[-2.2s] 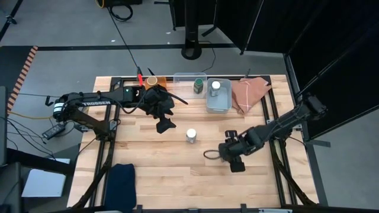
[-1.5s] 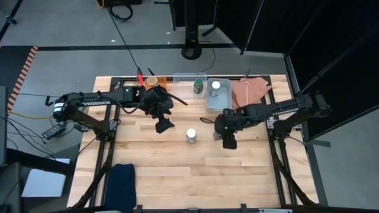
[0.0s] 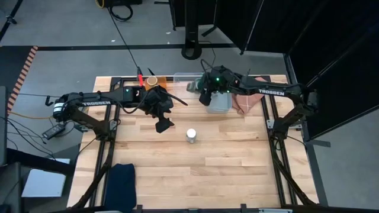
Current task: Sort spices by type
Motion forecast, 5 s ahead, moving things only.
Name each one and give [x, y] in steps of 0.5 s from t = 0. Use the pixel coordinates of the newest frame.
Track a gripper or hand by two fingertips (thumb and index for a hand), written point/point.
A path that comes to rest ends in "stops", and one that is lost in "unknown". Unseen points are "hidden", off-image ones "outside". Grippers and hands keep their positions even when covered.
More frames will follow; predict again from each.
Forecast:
green-lidded spice jar: [194, 86] [187, 81] [184, 82] [187, 86] [190, 87] stops
human hand: outside outside [210, 211]/[212, 203] [210, 210]/[213, 201] [212, 210]/[215, 200] [213, 210]/[216, 200] [213, 210]/[216, 199] [212, 209]/[216, 197] [211, 209]/[216, 195] outside outside
robot's left gripper: [171, 112]/[174, 124] [171, 112]/[174, 124] [171, 112]/[174, 124] [171, 112]/[174, 124] [171, 112]/[174, 124] [171, 111]/[174, 123] [171, 111]/[174, 123] [171, 111]/[174, 123] [171, 111]/[173, 123] [180, 116]/[178, 129] [191, 124]/[188, 137]
robot's right gripper: [196, 91]/[199, 84] [186, 87]/[189, 80] [184, 84]/[187, 77] [187, 88]/[190, 82] [191, 90]/[193, 84] [191, 92]/[193, 85] [191, 92]/[193, 85] [192, 91]/[194, 81] [193, 81]/[195, 69] [218, 72]/[220, 57] [251, 69]/[256, 54]

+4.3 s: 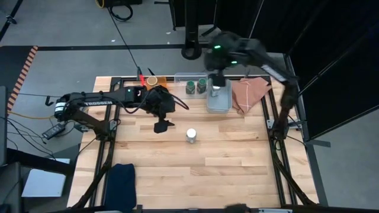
white-lidded spice jar: [191, 135] [191, 135] [191, 135] [191, 135] [191, 135] [191, 135] [192, 135] [201, 122] [209, 99] [213, 95] [219, 93]
robot's left gripper: [175, 111]/[174, 124] [188, 120]/[185, 133] [196, 128]/[191, 141] [197, 129]/[193, 141] [196, 130]/[192, 142] [195, 131]/[192, 140] [195, 131]/[193, 137] [203, 119]/[203, 126] [213, 96]/[215, 102] [215, 92]/[219, 98] [219, 89]/[222, 94]
robot's right gripper: [207, 76]/[207, 62] [239, 68]/[244, 53] [258, 72]/[263, 59] [257, 74]/[262, 61] [258, 74]/[262, 61] [258, 74]/[262, 62] [258, 73]/[262, 61] [262, 74]/[266, 63] [267, 76]/[270, 65] stops

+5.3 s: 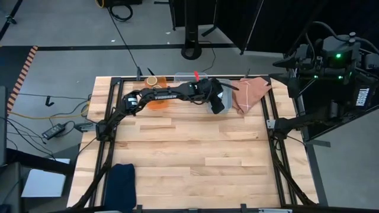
white-lidded spice jar: [218, 95] [216, 101] [216, 102] stops
robot's left gripper: [218, 92]/[221, 98] [215, 97]/[218, 103] [213, 98]/[217, 104] [214, 98]/[218, 108] [216, 94]/[220, 105] [221, 83]/[225, 95] [194, 45]/[198, 59] [133, 36]/[138, 54] [99, 48]/[106, 62] [110, 76]/[114, 85] [117, 85]/[120, 95]
robot's right gripper: [268, 75]/[272, 65] [269, 75]/[273, 65] [270, 75]/[273, 65] [270, 75]/[273, 65] [270, 75]/[273, 65] [275, 77]/[277, 66] [305, 74]/[308, 63] [340, 87]/[340, 76] [336, 98]/[333, 87] [322, 109]/[317, 97] [288, 114]/[282, 103]

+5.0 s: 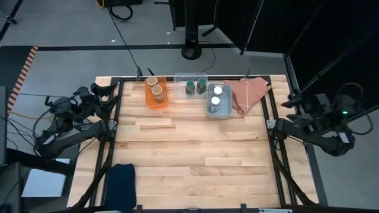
robot's left gripper: [117, 85]/[120, 95] [129, 91]/[131, 101] [140, 98]/[142, 107] [144, 101]/[146, 110] stops
robot's right gripper: [288, 114]/[282, 103] [265, 118]/[259, 108] [255, 125]/[249, 115] [245, 126]/[241, 117] [238, 121]/[237, 113] [239, 127]/[236, 118] stops

